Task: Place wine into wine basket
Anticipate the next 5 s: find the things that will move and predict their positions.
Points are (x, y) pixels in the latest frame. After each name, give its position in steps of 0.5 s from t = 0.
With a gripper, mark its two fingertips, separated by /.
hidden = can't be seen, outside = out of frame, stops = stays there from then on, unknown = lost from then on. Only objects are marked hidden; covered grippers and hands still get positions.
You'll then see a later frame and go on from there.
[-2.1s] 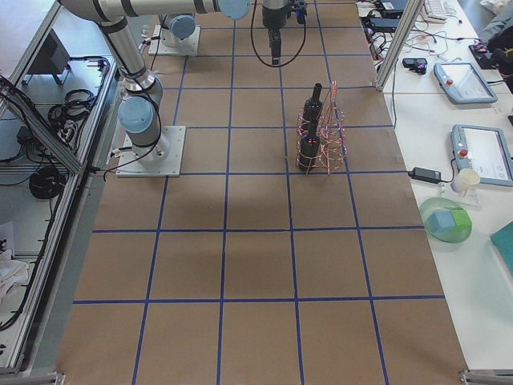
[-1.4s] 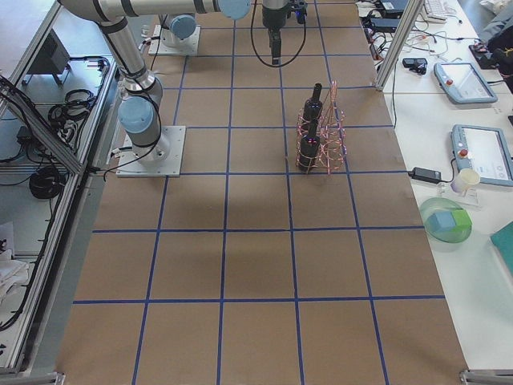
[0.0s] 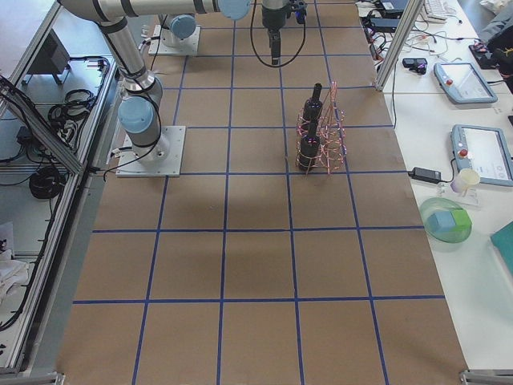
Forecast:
dark wine bottle: hidden hidden hidden hidden hidden (286, 19) (278, 26) (265, 37) (252, 48) (249, 50) (248, 51)
robot's left gripper: outside outside outside outside outside outside (271, 10)/(272, 14) (259, 21)/(259, 25) (251, 28)/(251, 32) (248, 31)/(248, 35) (247, 32)/(247, 36)

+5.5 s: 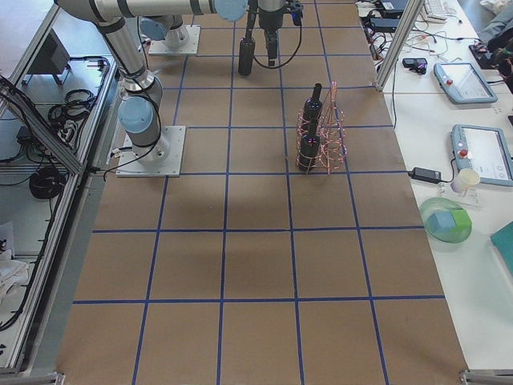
robot's left gripper: (247, 32)/(247, 36) (248, 29)/(248, 36) (249, 17)/(249, 28) outside/(263, 4) outside outside outside outside stops
robot's right gripper: (269, 49)/(272, 65) (269, 49)/(272, 65) (269, 49)/(272, 65) (269, 49)/(271, 65) (268, 43)/(269, 58) (266, 26)/(266, 41) (259, 19)/(258, 31) (252, 23)/(252, 34) (244, 30)/(245, 41) (243, 30)/(243, 41) (243, 36)/(243, 40)

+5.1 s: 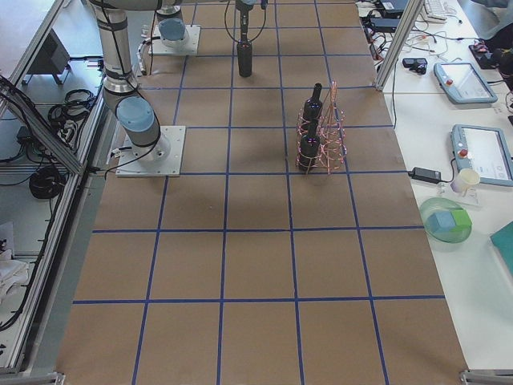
dark wine bottle: (244, 53) (253, 52) (263, 55) (276, 70) (289, 85) (300, 98) (306, 100) (312, 103) (317, 106) (316, 112) (315, 119)
robot's right gripper: (243, 36)/(243, 40) (248, 33)/(248, 37) (260, 34)/(260, 39) (275, 51)/(275, 56) (289, 67)/(290, 73) (305, 71)/(307, 77) (318, 73)/(321, 79) (319, 80)/(322, 86) (320, 84)/(323, 90) (319, 91)/(322, 97) (318, 97)/(320, 103)

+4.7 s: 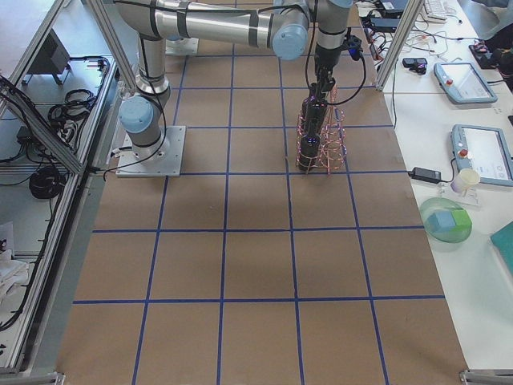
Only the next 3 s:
dark wine bottle: (316, 114) (314, 122) (313, 124) stops
robot's right gripper: (319, 92)/(322, 98) (317, 100)/(319, 106) (314, 102)/(318, 111) (305, 77)/(312, 94) (270, 46)/(274, 62) (257, 32)/(259, 49) (272, 24)/(273, 40)

